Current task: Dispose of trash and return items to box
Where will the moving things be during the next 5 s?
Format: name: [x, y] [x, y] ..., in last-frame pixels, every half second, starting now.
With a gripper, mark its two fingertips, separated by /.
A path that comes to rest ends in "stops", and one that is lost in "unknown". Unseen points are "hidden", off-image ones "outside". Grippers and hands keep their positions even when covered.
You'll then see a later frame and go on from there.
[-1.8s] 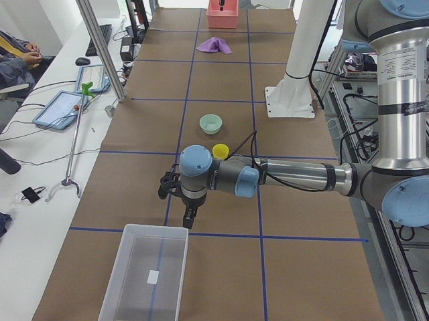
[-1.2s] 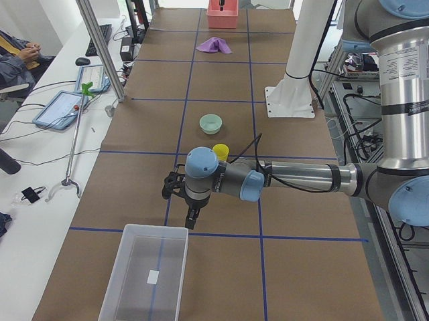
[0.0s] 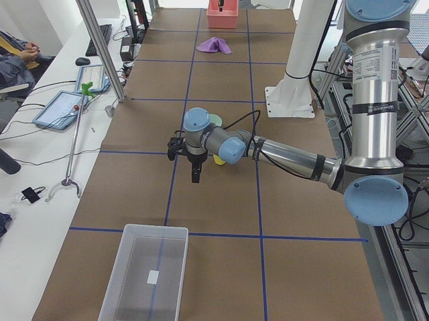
yellow cup: [221, 154] [221, 154] [221, 154] [221, 154] [206, 150] [193, 150] [180, 189] [168, 229] [160, 252] [160, 249] [160, 249]
robot's left gripper: [197, 181]/[199, 163] [214, 164]/[214, 148] [217, 166]/[217, 151] [217, 166]/[217, 156] [219, 149]/[219, 148] [192, 154]/[192, 154] [165, 192]/[165, 192] [151, 240]/[152, 239] [155, 260]/[155, 260] [158, 255]/[158, 255] [161, 253]/[161, 253]
robot's right gripper: [220, 14]/[219, 9] [218, 14]/[217, 10] [218, 15]/[217, 10] [218, 16]/[217, 11] [216, 19]/[215, 14] [213, 31]/[212, 26] [211, 43]/[211, 37] [212, 46]/[212, 42] [211, 39]/[211, 39] [210, 22]/[210, 22] [211, 25]/[211, 24]

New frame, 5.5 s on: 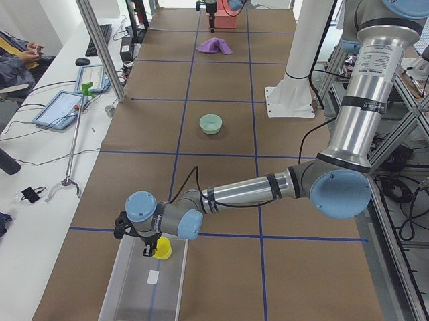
pale green bowl: [210, 124] [210, 124] [210, 124] [210, 124] [210, 124] [210, 124] [203, 120] [183, 137] [154, 184] hidden hidden
purple cloth: [214, 45] [213, 46] [212, 47] [211, 43] [210, 26] [208, 8] [210, 1] [216, 5] [222, 12] stops
robot's left gripper: [155, 248]/[157, 240] [146, 219]/[151, 195] [176, 167]/[174, 149] [203, 140]/[200, 126] [213, 136]/[210, 124] [215, 136]/[212, 127] [211, 130]/[211, 130] [184, 133]/[183, 133] [149, 192]/[149, 192] [141, 249]/[141, 248] [142, 284]/[142, 283]
robot's right gripper: [213, 35]/[213, 30] [213, 45]/[214, 39] [214, 47]/[215, 44] [210, 37]/[210, 37] [206, 15]/[206, 15] outside outside outside outside [212, 1]/outside [211, 5]/[210, 0]

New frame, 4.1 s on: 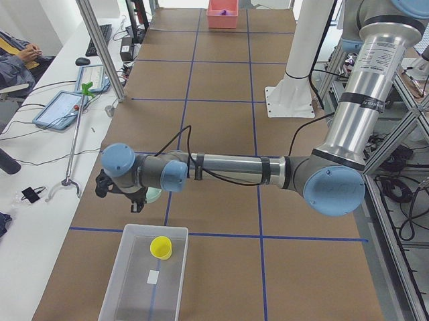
pale green bowl: [148, 192] hidden hidden hidden hidden [153, 297] stops
robot's left gripper: [144, 204]/[144, 203] [141, 260]/[142, 259] [142, 286]/[142, 285] [146, 298]/[146, 297] [152, 301]/[152, 300] [153, 301]/[152, 295] [141, 258]/[138, 245] [174, 189]/[174, 172] [186, 171]/[189, 154] [186, 181]/[192, 162] [187, 184]/[195, 166]
robot's right gripper: outside [211, 2]/outside [211, 6]/[210, 1] [211, 7]/[211, 2] [211, 8]/[211, 3] [211, 8]/[210, 3] [211, 7]/[210, 2] [211, 7]/[211, 2] [212, 9]/[212, 4] stops

